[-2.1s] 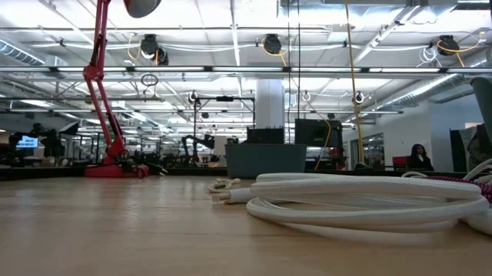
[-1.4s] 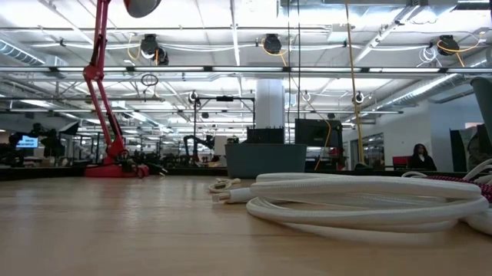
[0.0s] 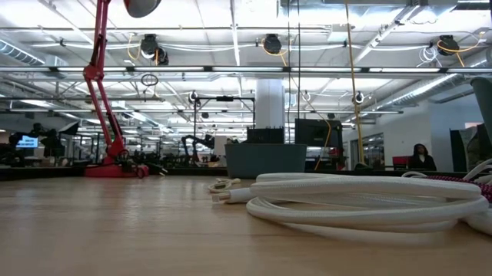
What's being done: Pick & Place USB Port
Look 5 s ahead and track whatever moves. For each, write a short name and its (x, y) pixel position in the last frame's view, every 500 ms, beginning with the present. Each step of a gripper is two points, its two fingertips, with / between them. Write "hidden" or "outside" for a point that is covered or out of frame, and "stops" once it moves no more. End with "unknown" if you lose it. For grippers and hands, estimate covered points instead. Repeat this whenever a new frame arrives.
robot's right gripper: outside outside outside outside outside outside outside outside outside (425, 26)/(444, 43) outside/(335, 14)

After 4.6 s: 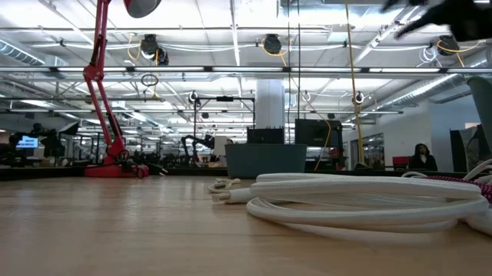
thin white USB cable: (224, 186) (224, 186) (224, 186) (224, 186) (224, 186) (224, 186) (217, 183) (210, 172) (207, 111) (201, 34) hidden
robot's left gripper: outside outside (193, 12)/outside (193, 87)/(215, 74) (211, 126)/(234, 118) (210, 174)/(233, 170) (214, 183)/(234, 181) (222, 192)/(223, 192) (231, 99)/(231, 99) outside outside
robot's right gripper: (385, 10)/(398, 30) (320, 9)/(326, 26) (309, 67)/(318, 78) (321, 95)/(330, 105) (325, 92)/(334, 102) (328, 90)/(338, 100) (331, 84)/(340, 96) (331, 80)/(340, 93) (298, 47)/(305, 65) outside outside

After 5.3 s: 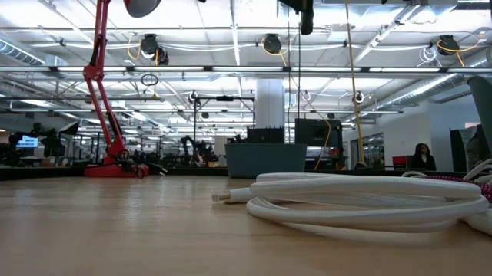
thin white USB cable: hidden hidden hidden hidden hidden (277, 65) (266, 94) (262, 116) (264, 132) hidden hidden
robot's right gripper: outside outside outside outside (269, 14)/(269, 14) (284, 58)/(284, 59) (268, 97)/(268, 97) (274, 121)/(274, 121) (277, 130)/(277, 130) (287, 148)/(287, 148) (283, 151)/(283, 149)

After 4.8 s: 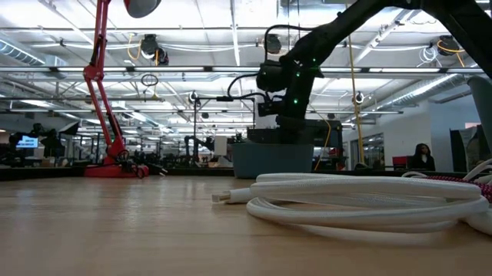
looped white USB cable: (455, 176) (455, 176) (455, 176) (455, 176) (455, 176) (454, 176) (452, 176) (428, 175) (351, 148) (285, 111) (279, 115)
robot's right gripper: (287, 152)/(287, 151) (263, 114)/(265, 113) (279, 24)/(279, 31) (362, 43)/(368, 50) (419, 91)/(428, 90) (455, 146)/(465, 143) (456, 175)/(466, 172) (442, 179)/(444, 179) (348, 152)/(350, 153) (281, 102)/(283, 103) (279, 117)/(281, 119)

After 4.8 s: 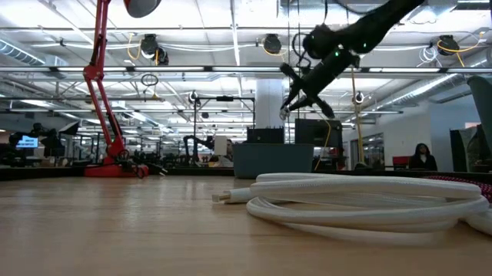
looped white USB cable: (284, 113) (271, 118) (269, 127) (275, 136) (273, 140) hidden hidden hidden hidden hidden hidden
robot's left gripper: outside outside (176, 0)/outside (176, 1)/outside (176, 1)/outside (176, 1)/outside (176, 2)/outside (177, 1)/outside outside outside outside
robot's right gripper: (284, 105)/(286, 107) (267, 119)/(268, 120) (274, 130)/(274, 130) (278, 132)/(278, 132) (286, 149)/(286, 149) (286, 153)/(286, 153) (262, 117)/(265, 116) (255, 12)/(260, 23) outside outside outside

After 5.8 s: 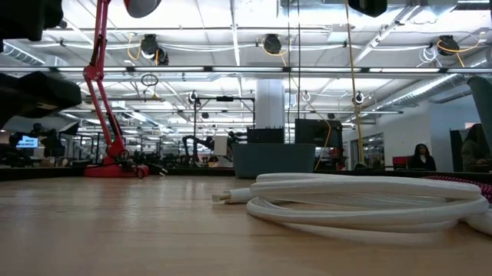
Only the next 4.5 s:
thick cream coiled cable: hidden (23, 186) (146, 51) (194, 7) (194, 4) (195, 7) (196, 10) (201, 17) (208, 27) (206, 33)
robot's left gripper: outside outside (130, 80)/(134, 78) (185, 31)/(189, 26) (194, 22)/(197, 17) (194, 23)/(197, 19) (190, 30)/(193, 26) (187, 48)/(191, 45) (200, 45)/(204, 43) (188, 49)/(191, 48)
robot's right gripper: outside outside outside outside outside outside outside outside/(233, 15) (222, 7)/(233, 32) (229, 23)/(237, 38)

